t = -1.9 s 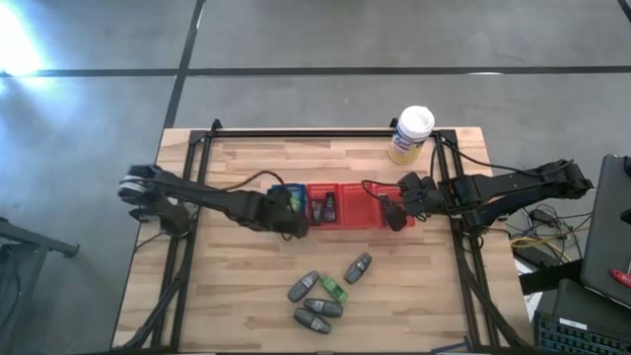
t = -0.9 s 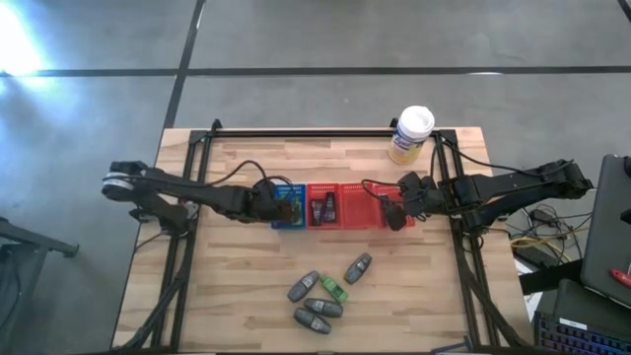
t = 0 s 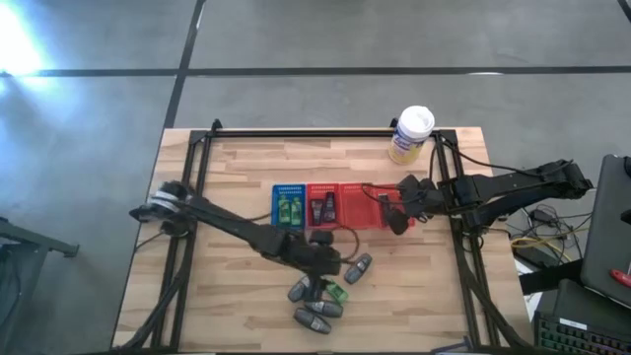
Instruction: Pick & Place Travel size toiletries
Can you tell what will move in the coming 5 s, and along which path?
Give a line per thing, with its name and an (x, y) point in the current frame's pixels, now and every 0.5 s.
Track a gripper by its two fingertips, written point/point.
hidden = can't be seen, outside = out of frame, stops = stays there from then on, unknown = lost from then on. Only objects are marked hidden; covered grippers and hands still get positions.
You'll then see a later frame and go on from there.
green toiletry bottle: (333, 288) (333, 288) (333, 288) (334, 288) (334, 287) (335, 276) (335, 245) (311, 222) (295, 206) stops
robot's left gripper: (339, 265)/(336, 281) (341, 276)/(335, 292) (339, 278)/(332, 292) (340, 278)/(332, 292) (336, 277)/(329, 291) (334, 274)/(331, 287) (322, 233)/(328, 243) (285, 211)/(295, 211) (293, 211)/(303, 210) (296, 211)/(308, 211) (309, 256)/(319, 263)

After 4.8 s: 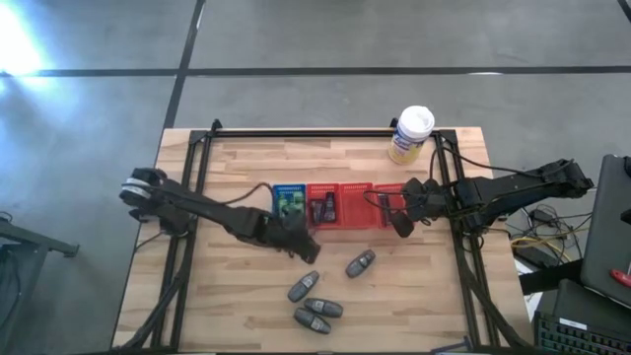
gray toiletry bottle: (303, 286) (303, 286) (304, 285) (310, 279) (315, 266) (323, 250) (340, 230) (346, 223) (348, 222) stops
robot's left gripper: (307, 239)/(317, 246) (302, 276)/(311, 287) (299, 284)/(311, 297) (299, 282)/(310, 300) (300, 279)/(307, 291) (322, 243)/(327, 258) (335, 219)/(338, 235) (340, 212)/(342, 228) (348, 210)/(350, 226) stops
robot's right gripper: (390, 215)/(404, 201) (390, 216)/(404, 202) (391, 218)/(404, 203) (391, 218)/(404, 204) (392, 221)/(404, 207) (376, 230)/(385, 217) (361, 222)/(369, 215) (351, 222)/(359, 216) (347, 222)/(355, 217) stops

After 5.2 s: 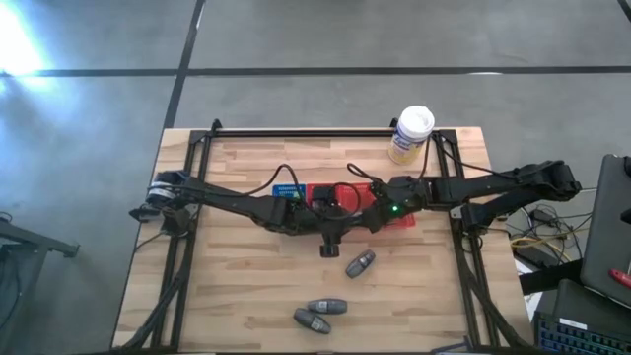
gray toiletry bottle: (351, 220) (356, 212) (361, 204) stops
gray toiletry bottle: (312, 320) (312, 320) (312, 320) (312, 320) (312, 320) (312, 320) (312, 320) (312, 320) (314, 321) (310, 305) (320, 244)
robot's left gripper: (347, 211)/(348, 227) (317, 215)/(322, 234) (283, 226)/(293, 241) (278, 228)/(288, 242) (278, 240)/(285, 256) (300, 278)/(295, 296) (311, 308)/(304, 326) (311, 314)/(303, 332) (316, 313)/(309, 331) (307, 299)/(304, 314) (311, 234)/(315, 250)
robot's right gripper: (350, 223)/(353, 221) (359, 210)/(363, 208) (366, 200)/(372, 196) (356, 201)/(364, 196) (350, 209)/(362, 197) (361, 223)/(373, 205) (375, 224)/(388, 208) (375, 226)/(388, 209) (377, 227)/(389, 212) (375, 231)/(386, 216) (348, 230)/(354, 218)

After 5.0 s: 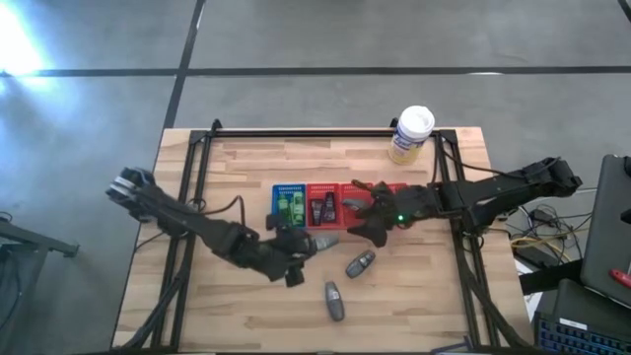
gray toiletry bottle: (320, 244) (327, 230) (336, 223) (337, 224) (337, 226) (337, 226) (347, 216) (360, 204) (359, 206) (360, 210) (361, 215)
robot's left gripper: (311, 234)/(315, 250) (318, 218)/(323, 234) (328, 213)/(332, 230) (329, 212)/(333, 229) (329, 214)/(334, 230) (330, 216)/(334, 232) (326, 214)/(332, 233) (311, 216)/(319, 233) stops
robot's right gripper: (348, 230)/(354, 218) (346, 228)/(352, 219) (341, 228)/(346, 220) (339, 230)/(342, 224) (338, 230)/(341, 224) (338, 229)/(340, 224) (339, 222)/(341, 219) (364, 208)/(368, 204) (356, 201)/(360, 198) (356, 207)/(361, 204) (356, 206)/(365, 200)

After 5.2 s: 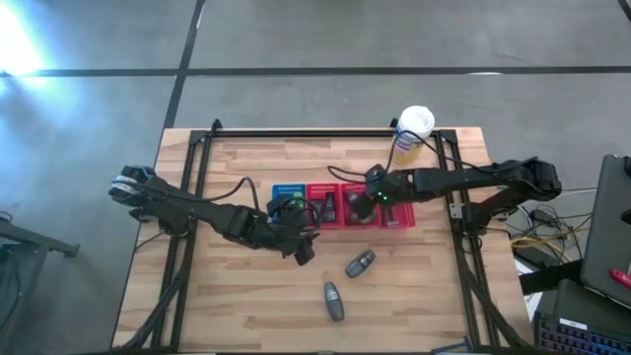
gray toiletry bottle: (334, 301) (334, 301) (334, 300) (334, 299) (336, 291) (352, 233) (354, 198) (352, 200) stops
robot's left gripper: (310, 214)/(319, 231) (319, 234)/(321, 253) (342, 286)/(331, 302) (345, 299)/(330, 311) (340, 292)/(331, 303) (344, 212)/(351, 224) (351, 193)/(362, 195) (352, 194)/(366, 199) (334, 216)/(342, 231) (306, 232)/(316, 247) (298, 242)/(310, 255)
robot's right gripper: (356, 199)/(368, 191) (363, 218)/(372, 207) (395, 243)/(403, 230) (405, 249)/(416, 233) (405, 247)/(414, 232) (402, 221)/(413, 211) (398, 217)/(412, 207) (399, 227)/(412, 214) (399, 252)/(402, 233) (376, 271)/(370, 251) (366, 277)/(356, 259)

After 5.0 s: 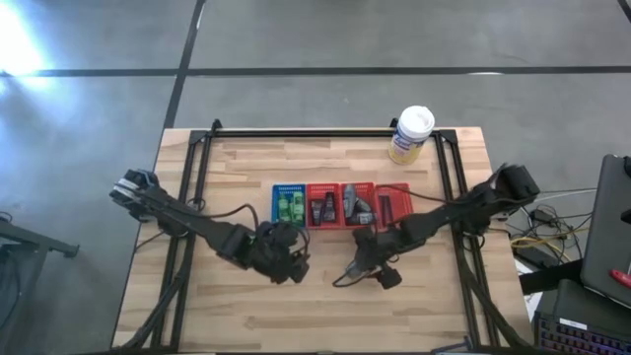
gray toiletry bottle: (360, 263) (362, 260) (362, 237) (363, 214) (363, 205) stops
robot's left gripper: (298, 241)/(310, 254) (298, 236)/(310, 249) (291, 211)/(305, 224) (308, 219)/(316, 237) (322, 204)/(319, 219) (264, 128)/(269, 141) (203, 136)/(215, 143) (168, 141)/(186, 142) (168, 144)/(186, 144) (146, 156)/(163, 148) (140, 147)/(155, 137)
robot's right gripper: (366, 277)/(356, 259) (364, 273)/(360, 262) (362, 202)/(370, 198) (355, 204)/(367, 200) (363, 189)/(377, 185) (363, 188)/(376, 183) (361, 189)/(374, 183) (360, 185)/(373, 178) (360, 187)/(372, 179) stops

